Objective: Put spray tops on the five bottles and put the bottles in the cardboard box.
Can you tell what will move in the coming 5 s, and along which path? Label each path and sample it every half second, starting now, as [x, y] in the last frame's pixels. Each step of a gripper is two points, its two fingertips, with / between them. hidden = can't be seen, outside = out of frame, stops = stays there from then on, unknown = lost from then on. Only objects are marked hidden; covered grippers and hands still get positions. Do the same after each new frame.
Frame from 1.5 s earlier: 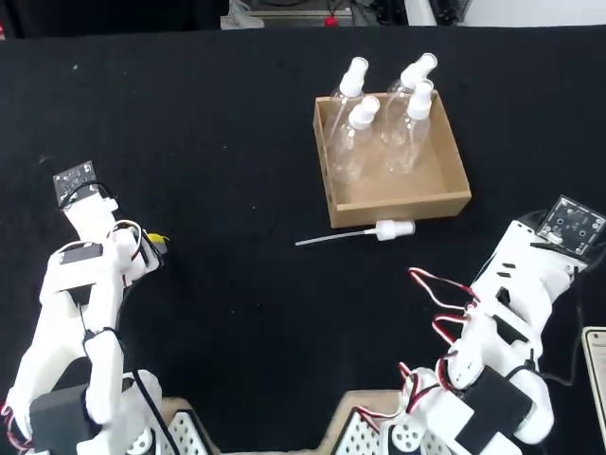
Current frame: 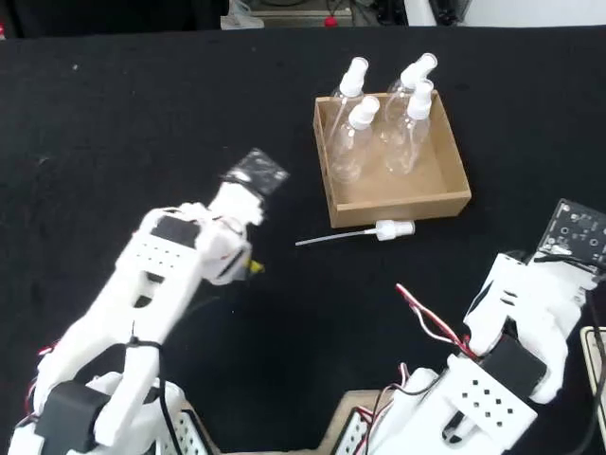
white spray top with tube: [365, 232] [365, 232] [365, 232] [366, 231] [352, 234] [290, 252] [229, 275] [226, 280] [226, 280] [226, 279] [223, 275]
clear plastic bottle: [512, 276] [512, 276] [512, 276] [512, 276] [512, 276] [512, 276] [512, 276] [511, 275] [503, 272] [491, 269] [491, 269]
left gripper: [249, 258]/[264, 270] [274, 248]/[288, 260] [299, 238]/[312, 250] [313, 232]/[321, 240] [304, 238]/[308, 242] [248, 263]/[252, 268] [187, 281]/[196, 302] [203, 272]/[220, 312] [245, 260]/[260, 289] [247, 259]/[258, 283] [244, 262]/[253, 281]
right gripper: [501, 258]/[537, 282] [501, 258]/[537, 282] [501, 258]/[537, 282] [501, 258]/[537, 282] [501, 258]/[537, 282] [501, 258]/[537, 282] [501, 258]/[537, 282] [499, 257]/[535, 281] [490, 255]/[528, 277] [478, 253]/[517, 272] [478, 253]/[517, 272]

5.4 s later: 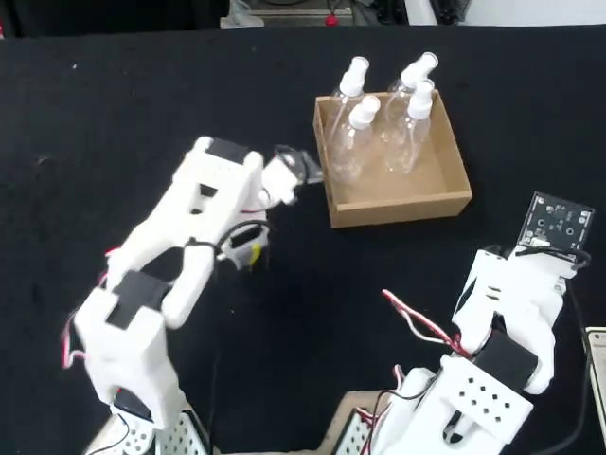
white spray top with tube: [220, 263] [190, 227] [211, 193] [245, 160] [280, 151] [300, 177] [297, 203] [297, 235] [404, 200] [423, 158] [412, 140]
clear plastic bottle: [491, 269] [410, 238] [359, 239] [315, 248] [289, 253] [289, 253] [289, 253] [289, 253] [381, 218] [402, 173] [395, 159]
left gripper: [242, 251]/[252, 269] [205, 200]/[227, 208] [213, 164]/[247, 171] [232, 131]/[278, 139] [264, 119]/[311, 130] [292, 143]/[330, 159] [268, 155]/[311, 171] [211, 140]/[270, 156] [142, 208]/[185, 199] [151, 223]/[191, 214] [151, 226]/[192, 217]
right gripper: [478, 253]/[517, 272] [391, 223]/[440, 225] [337, 226]/[385, 215] [292, 237]/[337, 214] [264, 244]/[308, 213] [264, 244]/[308, 213] [264, 244]/[308, 213] [264, 244]/[308, 213] [369, 195]/[429, 194] [386, 152]/[441, 155] [379, 137]/[431, 140]

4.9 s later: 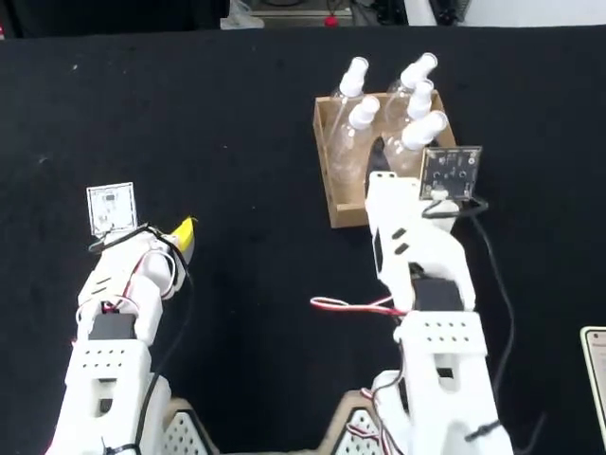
white spray top with tube: [414, 139] [406, 142] [402, 143] [401, 143] [401, 153] [401, 162] [401, 165] [401, 165] [401, 166] [405, 169] [408, 170]
clear plastic bottle: [396, 158] [390, 160] [389, 162] [388, 162] [389, 169] [388, 174] [388, 176] [388, 178] [388, 180] [392, 181] [396, 182]
right gripper: [380, 136]/[433, 139] [374, 139]/[423, 143] [370, 145]/[417, 146] [369, 146]/[415, 147] [369, 153]/[414, 153] [368, 158]/[413, 158] [368, 160]/[413, 160] [367, 163]/[411, 163] [365, 166]/[409, 165] [369, 165]/[425, 164] [368, 165]/[432, 166]

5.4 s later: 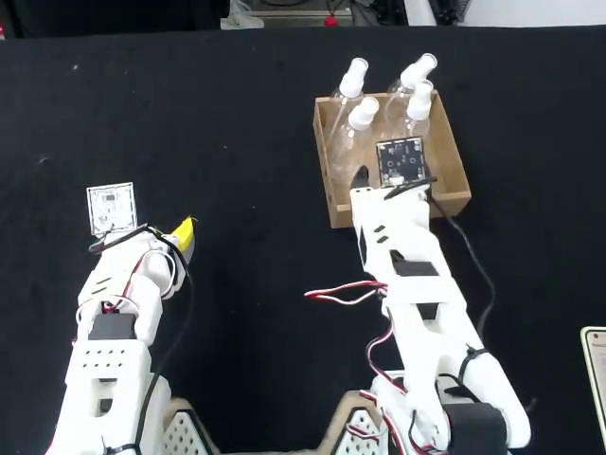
white spray top with tube: [400, 164] [395, 155] [390, 147] [389, 145] [398, 153] stops
left gripper: [151, 226]/[192, 217] [151, 226]/[192, 217] [151, 226]/[192, 217] [151, 226]/[192, 217] [151, 226]/[192, 217] [151, 226]/[192, 217] [151, 226]/[192, 217] [151, 226]/[192, 217] [151, 226]/[192, 217] [150, 225]/[177, 219] [148, 225]/[161, 221]
right gripper: [364, 166]/[427, 165] [366, 165]/[419, 165] [369, 163]/[411, 164] [369, 163]/[409, 164] [370, 165]/[429, 166] [370, 166]/[437, 166] [370, 166]/[437, 166] [372, 166]/[438, 166] [374, 166]/[439, 166] [381, 168]/[422, 167] [388, 170]/[405, 169]

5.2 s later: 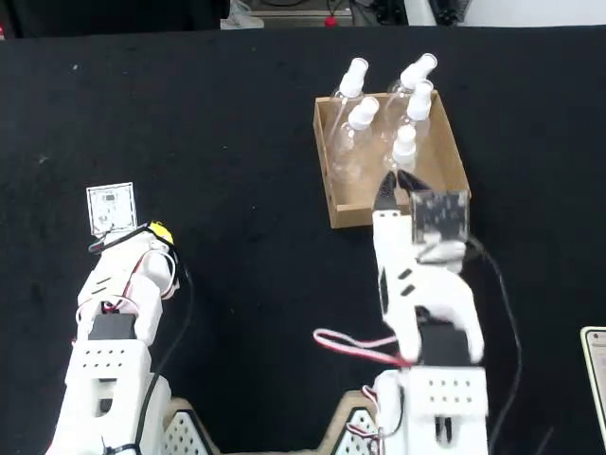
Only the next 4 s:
left gripper: [148, 225]/[155, 222] [143, 217]/[150, 215] [137, 210]/[145, 208] [138, 228]/[146, 228] [143, 265]/[151, 264] [148, 301]/[155, 301] [149, 308]/[156, 308] stops
right gripper: [391, 171]/[399, 170] [390, 223]/[398, 222] [389, 275]/[397, 274] [389, 296]/[397, 295] stops

